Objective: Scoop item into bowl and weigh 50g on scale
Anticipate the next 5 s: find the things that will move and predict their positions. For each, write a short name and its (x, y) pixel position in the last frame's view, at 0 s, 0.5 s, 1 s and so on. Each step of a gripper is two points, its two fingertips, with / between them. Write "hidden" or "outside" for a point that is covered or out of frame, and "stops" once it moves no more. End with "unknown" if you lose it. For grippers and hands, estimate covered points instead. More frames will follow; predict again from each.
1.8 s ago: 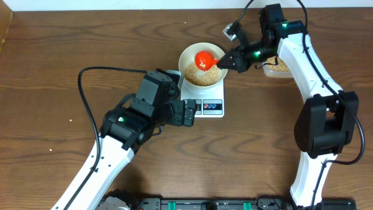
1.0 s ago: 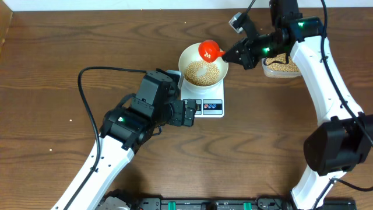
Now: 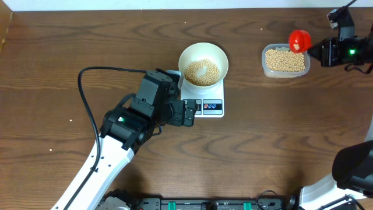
red plastic scoop: (305, 44) (304, 33) (302, 22) (304, 16) (310, 17) (321, 26) (305, 48) (295, 63) (292, 67) stops
robot's right gripper: (310, 51)/(310, 51) (312, 50)/(312, 50) (310, 44)/(310, 44) (296, 17)/(296, 17) (292, 16)/(292, 16) (317, 34)/(317, 34) (302, 54)/(302, 54) (294, 62)/(295, 64) (288, 59)/(298, 79) (283, 66)/(297, 87) (297, 69)/(321, 84)

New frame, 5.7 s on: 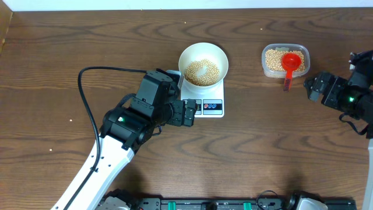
robot's left gripper: (167, 99)/(196, 107) (167, 99)/(196, 107) (167, 99)/(196, 107) (167, 99)/(196, 107) (167, 99)/(196, 107) (167, 99)/(196, 107) (167, 99)/(196, 107) (167, 100)/(196, 107) (149, 85)/(178, 88) (109, 83)/(142, 87) (97, 110)/(130, 110)
robot's right gripper: (306, 81)/(337, 92) (299, 79)/(336, 77) (290, 105)/(326, 104) (285, 113)/(320, 113) (285, 116)/(319, 117) stops

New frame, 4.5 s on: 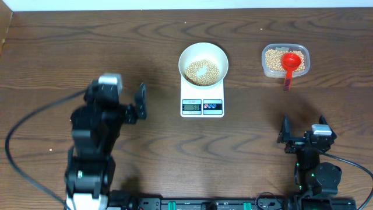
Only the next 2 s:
robot's left gripper: (109, 83)/(142, 87) (97, 110)/(130, 110) (100, 119)/(131, 118) stops

